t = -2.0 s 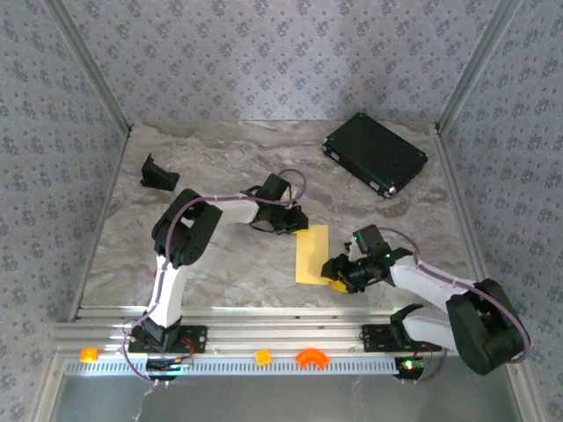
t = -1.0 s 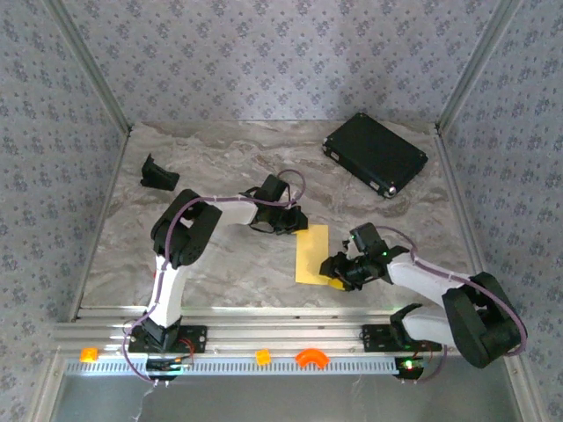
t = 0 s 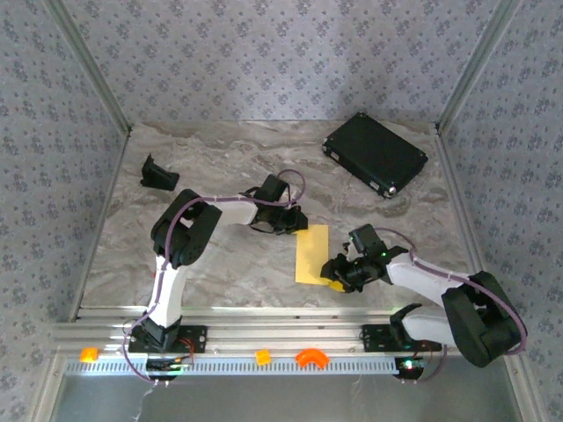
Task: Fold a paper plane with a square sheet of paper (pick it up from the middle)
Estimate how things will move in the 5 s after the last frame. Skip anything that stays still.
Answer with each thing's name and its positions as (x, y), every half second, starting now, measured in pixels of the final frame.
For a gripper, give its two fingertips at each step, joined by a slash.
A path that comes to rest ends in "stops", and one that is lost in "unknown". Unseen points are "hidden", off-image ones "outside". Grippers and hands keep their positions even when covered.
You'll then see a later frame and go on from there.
robot's left gripper: (306, 230)/(307, 229) (306, 230)/(307, 229) (305, 230)/(307, 230) (305, 231)/(307, 230) (299, 227)/(309, 224) (290, 238)/(300, 239) (302, 255)/(312, 263) (310, 261)/(323, 285) (306, 257)/(317, 275) (309, 263)/(314, 271) (308, 266)/(311, 271)
robot's right gripper: (320, 278)/(329, 285) (320, 264)/(327, 270) (320, 253)/(324, 257) (318, 255)/(319, 257) (318, 253)/(318, 254) (318, 245)/(320, 248) stops

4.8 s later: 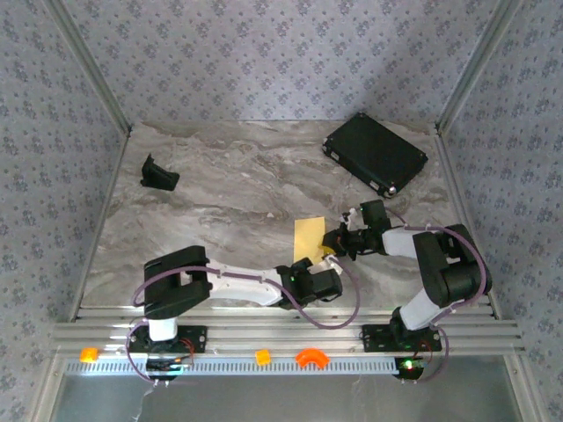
robot's left gripper: (308, 264)/(313, 272) (311, 269)/(312, 270) (313, 262)/(313, 262) (315, 259)/(315, 259) (308, 261)/(308, 261) (302, 259)/(303, 259) stops
robot's right gripper: (319, 246)/(319, 246) (319, 243)/(322, 247) (336, 250)/(339, 253) (323, 266)/(323, 266) stops

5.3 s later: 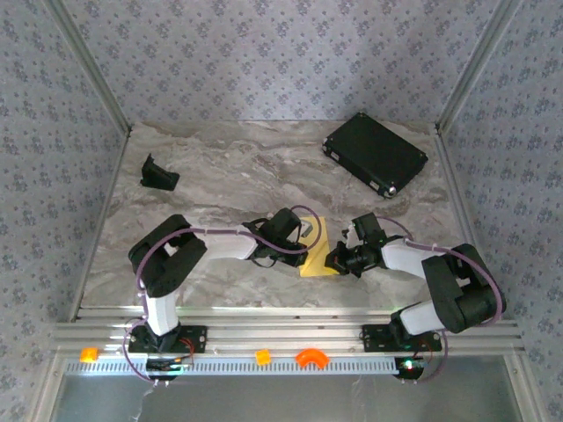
robot's left gripper: (303, 257)/(304, 258) (303, 257)/(304, 258) (303, 257)/(304, 258) (303, 257)/(304, 258) (303, 257)/(304, 258) (303, 257)/(304, 258) (304, 257)/(304, 258) (304, 257)/(305, 258) (303, 257)/(306, 258) (300, 246)/(306, 247) (317, 259)/(318, 259)
robot's right gripper: (325, 267)/(325, 267) (323, 259)/(323, 259) (310, 249)/(310, 249) (314, 252)/(314, 252) (323, 247)/(323, 247) (321, 241)/(322, 241) (329, 243)/(329, 243) (318, 240)/(318, 240) (318, 251)/(318, 251) stops

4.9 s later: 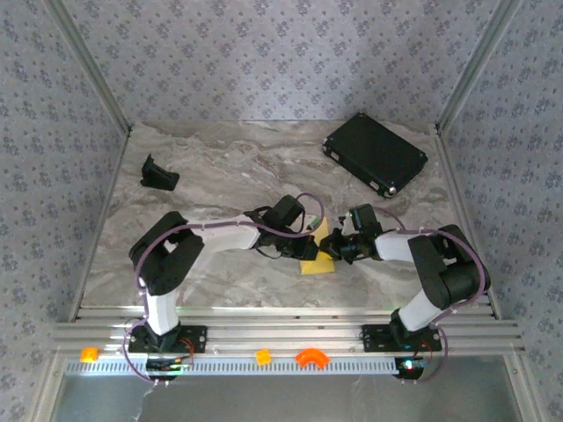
robot's left gripper: (316, 257)/(317, 257) (316, 263)/(317, 263) (310, 268)/(311, 268) (304, 275)/(306, 275) (301, 276)/(302, 277) (312, 264)/(313, 264) stops
robot's right gripper: (318, 250)/(319, 251) (318, 250)/(319, 251) (318, 251)/(318, 251) (318, 251)/(318, 252) (318, 251)/(319, 252) (319, 251)/(319, 251) (314, 249)/(314, 250) (330, 249)/(330, 249) (318, 253)/(319, 253) (333, 243)/(333, 243) (323, 241)/(323, 241)

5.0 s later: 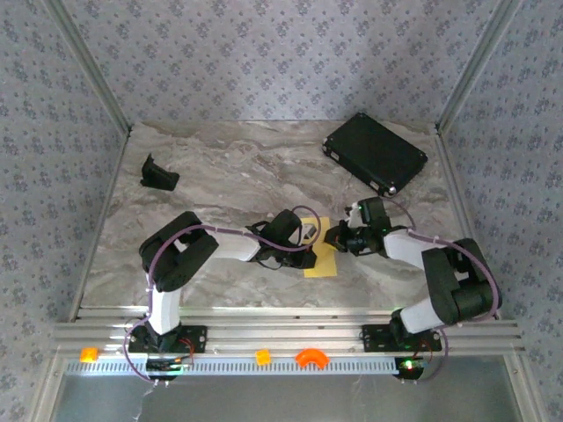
robot's left gripper: (315, 264)/(315, 264) (312, 267)/(312, 267) (305, 274)/(305, 274) (311, 269)/(312, 269) (302, 275)/(302, 275) (313, 260)/(313, 260) (313, 261)/(313, 261) (312, 261)/(313, 261) (309, 253)/(311, 253) (305, 252)/(305, 252) (305, 252)/(306, 252)
robot's right gripper: (323, 241)/(323, 241) (322, 249)/(322, 249) (322, 249)/(322, 249) (322, 249)/(322, 249) (322, 248)/(323, 248) (323, 248)/(323, 248) (319, 252)/(319, 252) (336, 244)/(337, 244) (332, 250)/(334, 251) (323, 267)/(330, 272) (319, 268)/(328, 274)

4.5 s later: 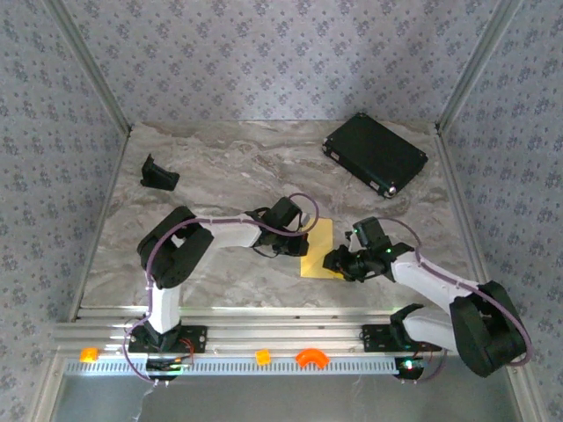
folded yellow paper: (317, 249) (317, 248) (318, 247) (318, 246) (318, 246) (319, 247) (324, 246) (339, 244) (329, 246) (300, 249) (295, 250)
robot's left gripper: (305, 252)/(305, 252) (305, 252)/(306, 252) (306, 252)/(306, 252) (306, 252)/(307, 252) (307, 252)/(307, 252) (305, 244)/(309, 244) (298, 229)/(304, 229) (254, 228)/(260, 225) (216, 228)/(224, 222) (216, 236)/(225, 229) (261, 242)/(269, 236)
robot's right gripper: (323, 267)/(330, 272) (319, 268)/(328, 273) (320, 249)/(328, 257) (322, 245)/(326, 249) (325, 245)/(326, 246) (325, 245)/(325, 245) (329, 243)/(330, 244) (337, 232)/(337, 232) (327, 240)/(328, 240) (279, 248)/(290, 246) (309, 251)/(311, 252)

